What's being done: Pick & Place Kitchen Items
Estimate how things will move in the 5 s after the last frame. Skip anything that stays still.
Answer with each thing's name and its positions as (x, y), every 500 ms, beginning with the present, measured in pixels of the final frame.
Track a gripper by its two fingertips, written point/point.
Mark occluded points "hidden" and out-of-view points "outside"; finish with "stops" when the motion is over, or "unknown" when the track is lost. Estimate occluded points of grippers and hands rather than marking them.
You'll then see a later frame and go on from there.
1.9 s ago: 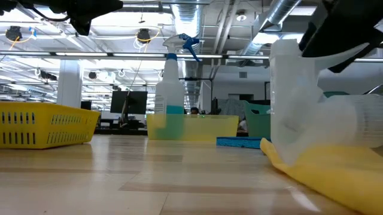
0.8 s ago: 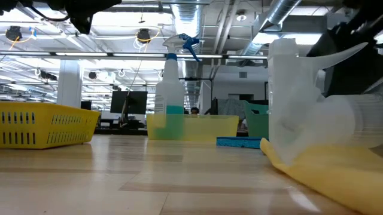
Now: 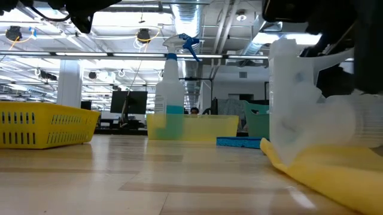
clear spray bottle with white trigger: (335, 110) (337, 111) (342, 111) (343, 105) (346, 82) (349, 59) (338, 42) (309, 36) (279, 29) (252, 35) (226, 49)
robot's right gripper: (358, 85)/(313, 121) outside/(329, 168) outside/(330, 165) (376, 156)/(329, 165) (346, 133)/(327, 141) (298, 50)/(285, 66) outside/(259, 9) outside outside outside outside

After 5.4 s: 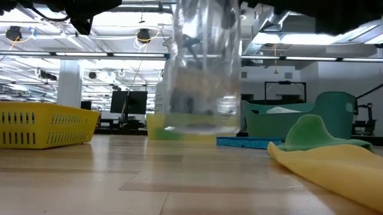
clear spray bottle with white trigger: (205, 60) (209, 72) (214, 84) stops
robot's right gripper: outside outside outside outside outside outside outside outside/(295, 29) outside/(327, 55) (358, 10)/(326, 73) (353, 23)/(326, 71)

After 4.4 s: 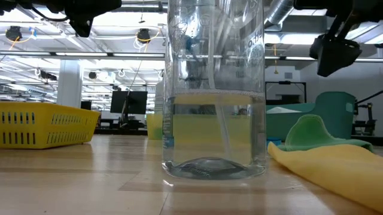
robot's right gripper: (359, 12)/(324, 73) (350, 21)/(323, 74) (347, 3)/(326, 42) outside outside outside outside outside outside outside outside

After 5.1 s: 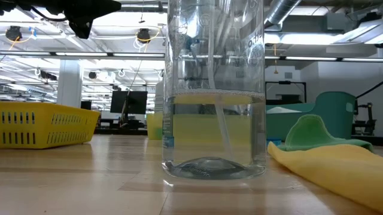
clear spray bottle with white trigger: (215, 85) (215, 85) (216, 85) (217, 84) (219, 84) (221, 84) (227, 75) (221, 53) (235, 51) (241, 44) (238, 46)

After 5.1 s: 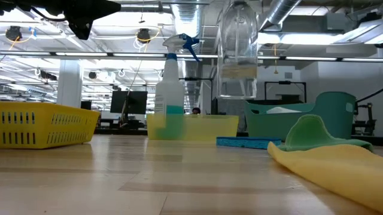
clear spray bottle with white trigger: (238, 47) (235, 49) (227, 54) (226, 62) (219, 74) (210, 78) (217, 66) (223, 61) stops
robot's left gripper: (124, 7)/outside (125, 8)/outside (126, 9)/outside (125, 11)/outside (124, 16)/(120, 3) (123, 18)/(118, 5) (124, 28)/(120, 16) (125, 23)/(121, 9) (125, 22)/(121, 9) (124, 21)/(120, 6) (125, 19)/(120, 5)
robot's right gripper: outside (233, 3)/(233, 8) (229, 15)/(229, 20) (226, 27)/(227, 30) (221, 30)/(221, 33) (211, 42)/(212, 45) (219, 33)/(220, 35) (225, 26)/(226, 29) (229, 24)/(230, 27) (227, 22)/(228, 26) (224, 29)/(224, 33)

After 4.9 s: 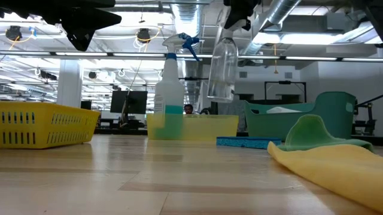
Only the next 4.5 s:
clear spray bottle with white trigger: (224, 63) (218, 63) (215, 63) (214, 73) (211, 83) (206, 90) (202, 93) (198, 96) (197, 98) (197, 101)
robot's right gripper: (225, 28)/(226, 32) (221, 29)/(222, 33) (220, 29)/(221, 33) (213, 40)/(213, 44) (211, 43)/(212, 46) (207, 54)/(208, 56) (203, 59)/(204, 61) (198, 57)/(199, 59) (196, 55)/(197, 58) (189, 51)/(191, 54)

